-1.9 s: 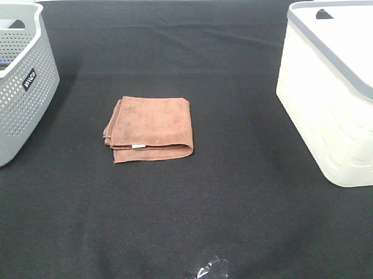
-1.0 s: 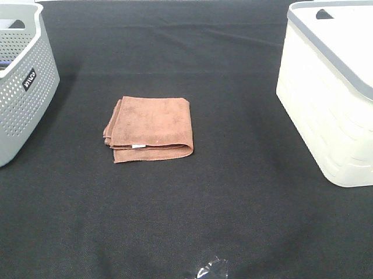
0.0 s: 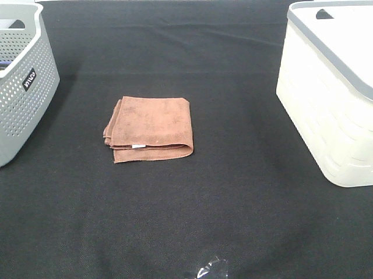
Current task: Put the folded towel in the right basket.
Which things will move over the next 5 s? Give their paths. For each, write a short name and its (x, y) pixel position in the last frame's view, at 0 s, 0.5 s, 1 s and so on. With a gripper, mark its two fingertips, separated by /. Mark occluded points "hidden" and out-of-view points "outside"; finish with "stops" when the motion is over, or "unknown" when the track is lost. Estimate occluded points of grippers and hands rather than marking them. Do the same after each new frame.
black robot gripper: outside outside outside outside outside outside outside (183, 52)/(237, 73) (179, 89)/(224, 106) (174, 117)/(211, 132) (155, 114)/(189, 131)

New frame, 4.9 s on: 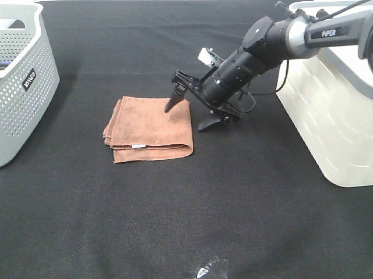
folded brown towel: (150, 128) (136, 131) (129, 133) (139, 100) (240, 27) hidden (365, 59) (365, 70) (365, 76) stops
black robot gripper: (166, 112)/(199, 130) (127, 121)/(159, 133) (133, 130)/(139, 133) (130, 83)/(135, 87) outside outside outside outside outside outside outside

